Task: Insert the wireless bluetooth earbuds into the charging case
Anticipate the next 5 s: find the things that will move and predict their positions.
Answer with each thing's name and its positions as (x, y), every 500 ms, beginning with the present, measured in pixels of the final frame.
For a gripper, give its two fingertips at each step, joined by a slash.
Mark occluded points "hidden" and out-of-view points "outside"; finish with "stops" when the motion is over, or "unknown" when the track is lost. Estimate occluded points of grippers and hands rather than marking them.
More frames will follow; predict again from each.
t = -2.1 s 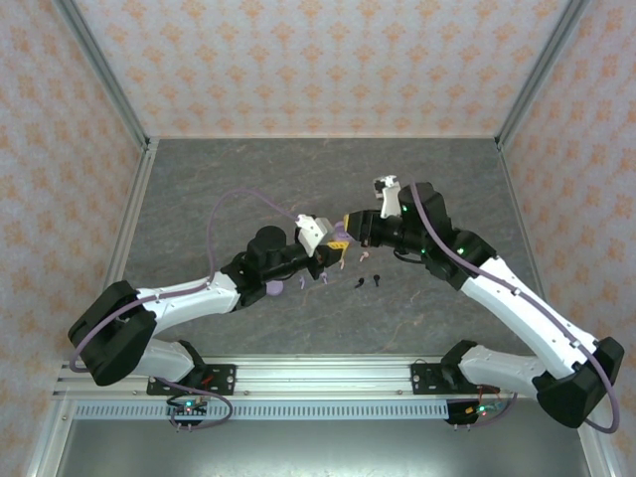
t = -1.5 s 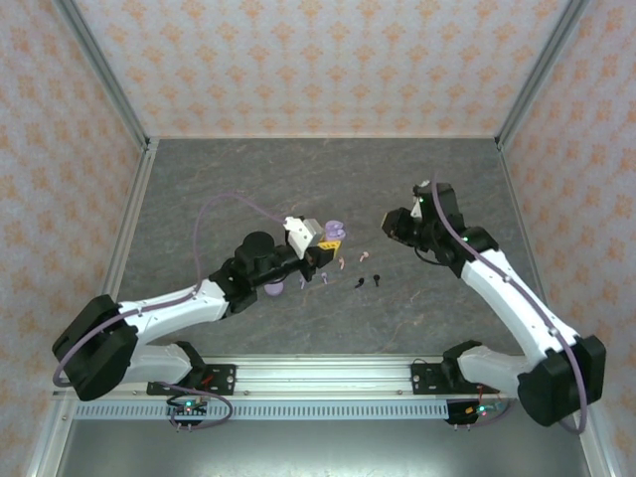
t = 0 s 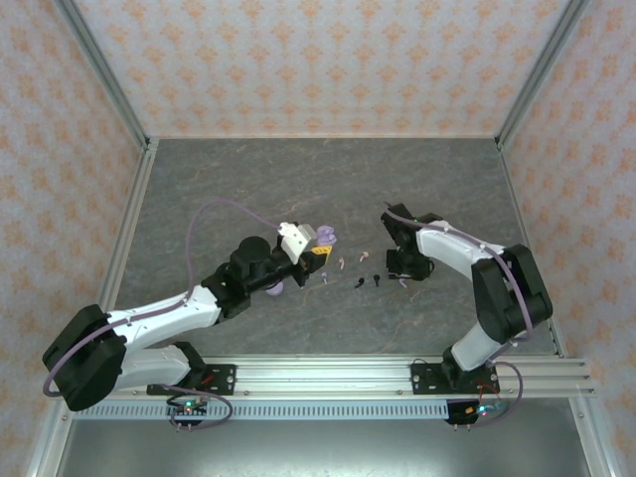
purple charging case: (325, 236) (324, 237) (322, 237) (324, 235) (328, 231) (332, 227) stops
robot's left gripper: (326, 242)/(330, 246) (322, 243)/(326, 247) (322, 243)/(326, 247) (324, 241)/(328, 246) (335, 234)/(339, 238) stops
robot's right gripper: (398, 276)/(410, 277) (399, 278)/(408, 277) (400, 278)/(405, 278) (384, 242)/(389, 243) (348, 210)/(350, 211) (338, 215)/(340, 215) (338, 218)/(341, 218) (335, 220)/(338, 220) (336, 221)/(339, 222) stops

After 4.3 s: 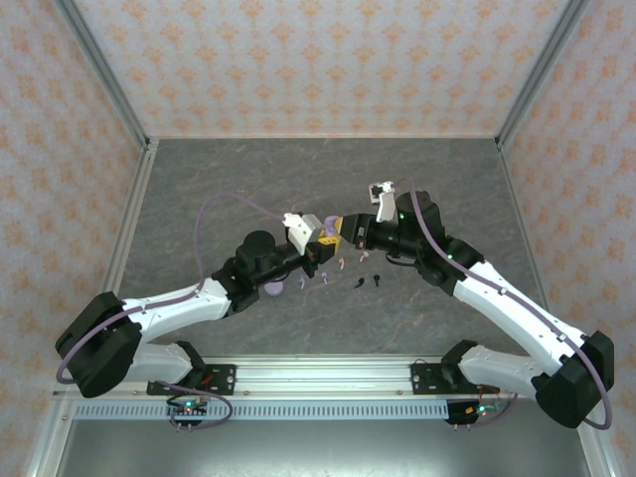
robot's right gripper: (338, 223)/(342, 223) (337, 224)/(343, 224) (333, 220)/(344, 221) (337, 225)/(350, 225) (332, 232)/(343, 232) (330, 232)/(341, 232) (329, 232)/(339, 232) (328, 232)/(337, 232) (325, 234)/(333, 233) (340, 223)/(359, 220) (327, 221)/(338, 219)

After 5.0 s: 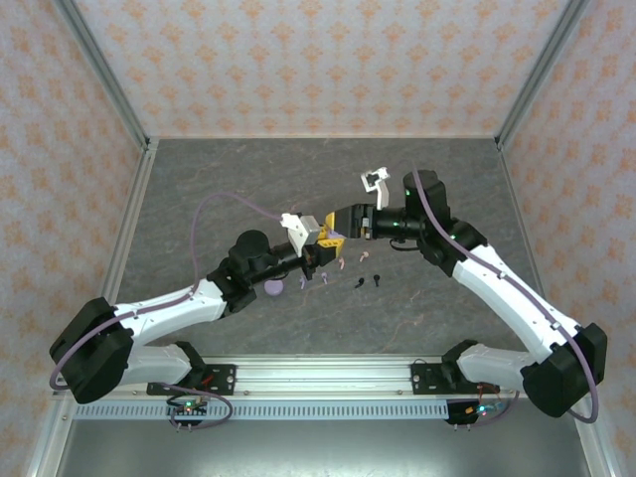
purple charging case: (334, 234) (336, 237) (317, 219) (299, 201) hidden hidden (299, 218) (299, 218) hidden hidden (299, 218)
robot's left gripper: (340, 234)/(343, 239) (342, 236)/(345, 241) (339, 231)/(342, 236) (297, 205)/(301, 206) (298, 223)/(302, 223) (290, 222)/(304, 222) (260, 206)/(282, 208) (222, 230)/(256, 228) (213, 238)/(248, 235) stops
robot's right gripper: (327, 220)/(338, 219) (334, 226)/(344, 223) (362, 216)/(384, 216) (395, 221)/(426, 232) (400, 222)/(429, 237) (394, 228)/(424, 241) (347, 241)/(378, 238) (316, 256)/(341, 241) (311, 259)/(329, 246) (310, 259)/(326, 246) (315, 257)/(327, 248)

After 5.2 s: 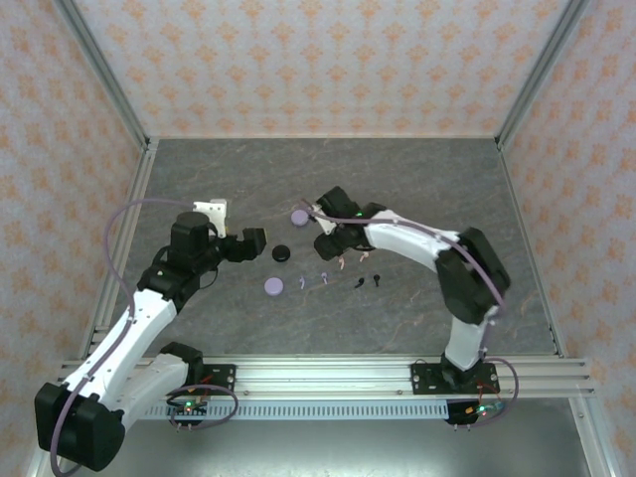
pink charging case: hidden (328, 228) (328, 228) (327, 226) (326, 226) (321, 226) (316, 226) (318, 227) (314, 230) (307, 239) (305, 240)
robot's left gripper: (229, 229)/(261, 231) (281, 221)/(300, 225) (312, 225)/(325, 228) (323, 229)/(329, 231) (325, 231)/(328, 232) (314, 225)/(316, 227) (314, 228)/(316, 233) (314, 229)/(316, 233) (314, 232)/(316, 237) (304, 245)/(306, 250) (301, 245)/(303, 250)
robot's right gripper: (323, 249)/(335, 240) (324, 240)/(335, 227) (323, 236)/(334, 222) (321, 235)/(331, 221) (317, 240)/(333, 219) (337, 242)/(360, 215) (331, 232)/(346, 210) (324, 224)/(339, 203) (325, 216)/(341, 198) (360, 224)/(376, 222) (362, 248)/(376, 249)

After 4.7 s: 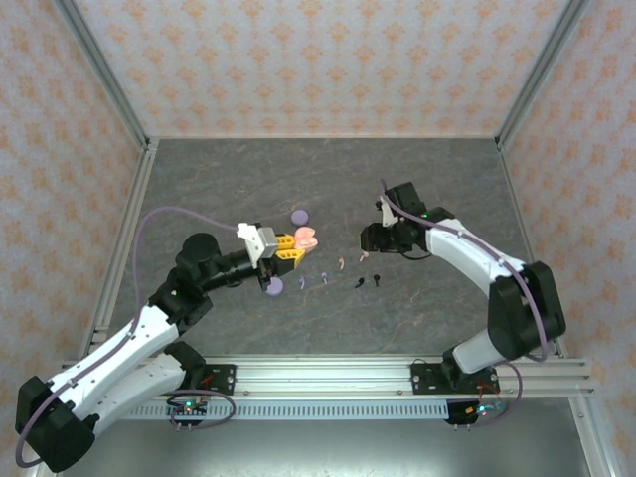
pink charging case: (305, 240) (305, 241) (305, 241) (305, 241) (307, 239) (310, 237) (314, 234) stops
robot's left gripper: (302, 245)/(304, 249) (302, 246)/(304, 251) (302, 246)/(304, 251) (302, 246)/(304, 251) (305, 244)/(307, 249) (311, 239)/(313, 243) stops
robot's right gripper: (365, 243)/(381, 243) (360, 252)/(373, 253) (358, 253)/(369, 253) (362, 253)/(368, 253) (359, 221)/(365, 221) (346, 214)/(350, 211) (327, 227)/(331, 223) (326, 221)/(330, 217) (323, 221)/(327, 218) (322, 224)/(326, 221) (322, 226)/(326, 223)

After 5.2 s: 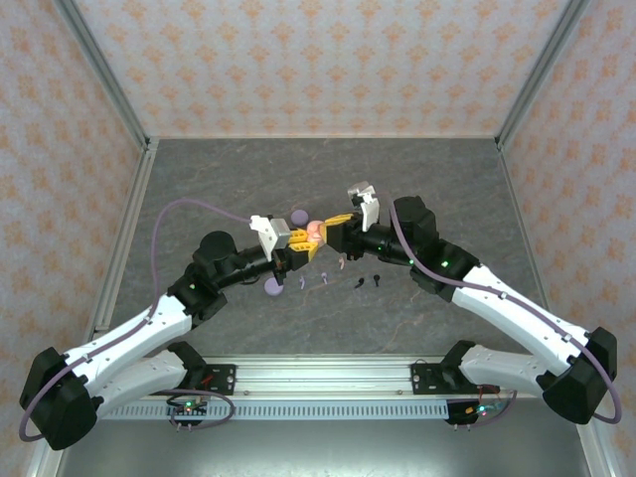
pink charging case: (316, 233) (307, 234) (298, 236) (285, 243) stops
pink earbud: hidden hidden (303, 237) (290, 245) stops
robot's left gripper: (314, 238)/(316, 242) (313, 236)/(316, 240) (296, 241)/(299, 245) (282, 248)/(285, 252) stops
robot's right gripper: (322, 227)/(326, 224) (318, 231)/(330, 223) (347, 215)/(362, 214) (346, 256)/(356, 255) (342, 257)/(352, 256) (339, 257)/(348, 256) (337, 256)/(347, 256) (341, 255)/(348, 254) (341, 256)/(347, 255) (340, 260)/(346, 259) (340, 262)/(350, 261)

